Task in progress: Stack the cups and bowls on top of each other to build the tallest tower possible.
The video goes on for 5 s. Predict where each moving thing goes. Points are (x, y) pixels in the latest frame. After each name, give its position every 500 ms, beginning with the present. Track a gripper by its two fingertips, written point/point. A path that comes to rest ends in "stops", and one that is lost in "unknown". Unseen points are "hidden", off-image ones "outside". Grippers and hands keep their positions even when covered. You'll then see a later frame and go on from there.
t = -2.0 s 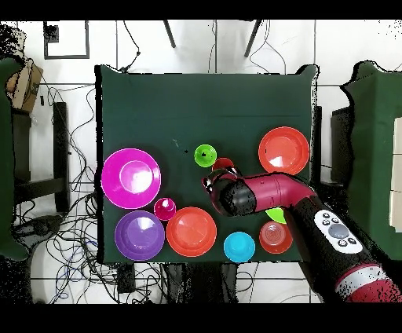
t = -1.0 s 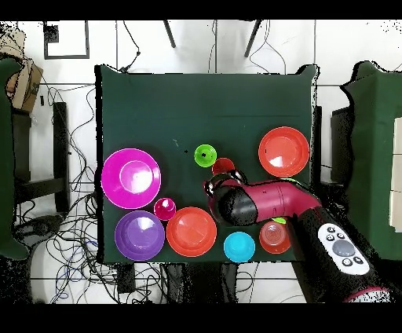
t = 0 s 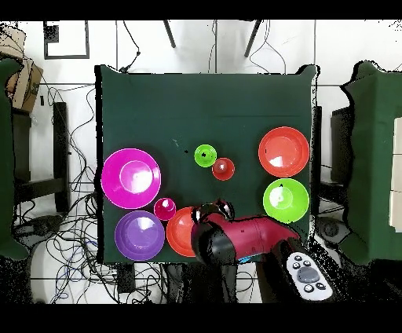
small pink cup: (165, 209) (165, 209) (165, 209) (165, 209) (165, 209) (164, 211) (164, 213) (163, 218) (166, 217) (170, 210) (172, 204)
purple bowl: (139, 236) (139, 236) (139, 236) (139, 236) (139, 236) (139, 236) (136, 238) (127, 240) stops
orange-red bowl: (192, 232) (192, 232) (192, 232) (192, 232) (192, 232) (192, 232) (196, 234) (197, 223) (200, 225) (205, 220) (207, 214)
gripper: (206, 201)/(218, 198) (202, 207)/(214, 205) (195, 208)/(207, 205) (183, 208)/(195, 204) (175, 212)/(186, 209) (171, 217)/(183, 214) (169, 221)/(180, 218) (173, 224)/(178, 222) (176, 223)/(178, 222) (181, 216)/(183, 216) (184, 211)/(185, 211)

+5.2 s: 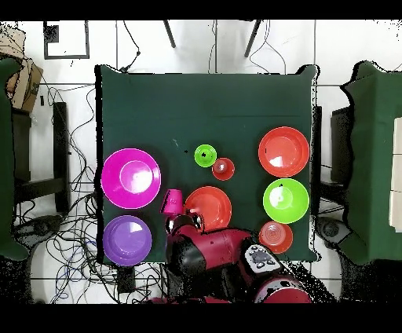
small pink cup: (173, 202) (170, 220) (170, 220) (171, 221) (174, 223) (175, 225) (176, 226) (176, 227) (179, 224) (183, 216) (182, 207)
gripper: (183, 210)/(185, 210) (176, 209)/(188, 207) (174, 207)/(186, 206) (174, 210)/(186, 208) (173, 219)/(185, 218) (177, 224)/(189, 226) (187, 228)/(187, 228) (188, 227)/(188, 227) (191, 226)/(191, 226) (196, 219)/(196, 219) (196, 207)/(196, 207)

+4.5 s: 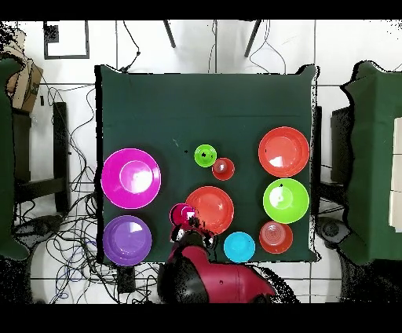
small pink cup: (183, 216) (182, 206) (184, 201) (187, 198) (190, 192) (197, 189) (205, 187) (210, 181) (209, 176) (207, 169) (212, 168)
gripper: (196, 216)/(196, 216) (196, 206)/(196, 206) (199, 203)/(199, 203) (202, 199)/(202, 199) (205, 192)/(205, 192) (212, 189)/(212, 189) (222, 186)/(222, 186) (226, 182)/(226, 182) (223, 176)/(223, 176) (222, 167)/(222, 167) (228, 167)/(228, 167)

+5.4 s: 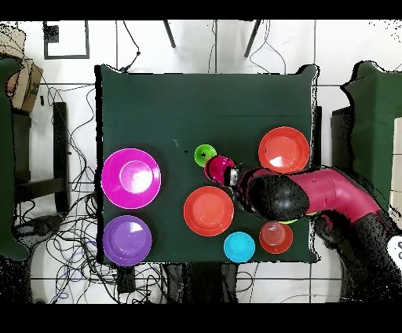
small pink cup: (219, 170) (222, 158) (226, 133) (229, 116) (233, 108) (236, 115) (235, 117) (233, 117) (236, 120) (241, 122) (240, 120)
gripper: (234, 167)/(234, 167) (237, 156)/(237, 156) (242, 128)/(242, 128) (248, 107)/(248, 107) (248, 106)/(248, 106) (251, 114)/(251, 114) (248, 115)/(248, 115) (246, 116)/(246, 116) (250, 118)/(250, 118) (256, 121)/(256, 121) (255, 118)/(255, 118)

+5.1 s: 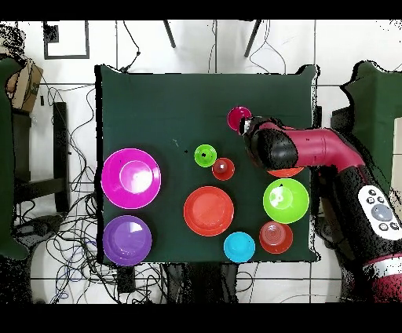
small pink cup: (239, 119) (237, 120) (237, 127) (239, 129) (236, 128) (232, 128) (229, 130) (227, 131) (226, 133) (224, 137) (224, 138)
gripper: (254, 117)/(254, 117) (252, 119)/(252, 119) (252, 126)/(252, 126) (253, 128)/(253, 128) (250, 126)/(250, 126) (246, 127)/(246, 127) (241, 130)/(241, 130) (241, 130)/(241, 130) (240, 132)/(240, 132) (236, 136)/(236, 136) (237, 137)/(237, 137)

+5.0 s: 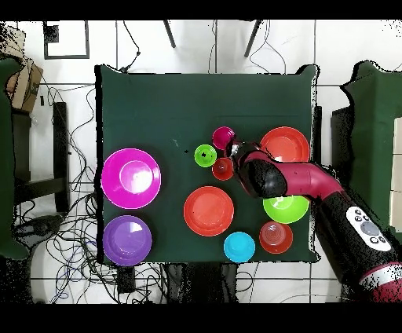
small pink cup: (224, 138) (228, 138) (232, 139) (233, 141) (231, 143) (231, 145) (231, 145) (230, 149) (229, 153) stops
gripper: (237, 137)/(237, 137) (243, 138)/(243, 138) (245, 138)/(245, 138) (248, 140)/(248, 140) (244, 144)/(244, 144) (244, 144)/(244, 144) (244, 145)/(244, 145) (243, 150)/(243, 150) (242, 154)/(242, 154) (238, 155)/(249, 157) (240, 154)/(250, 156)

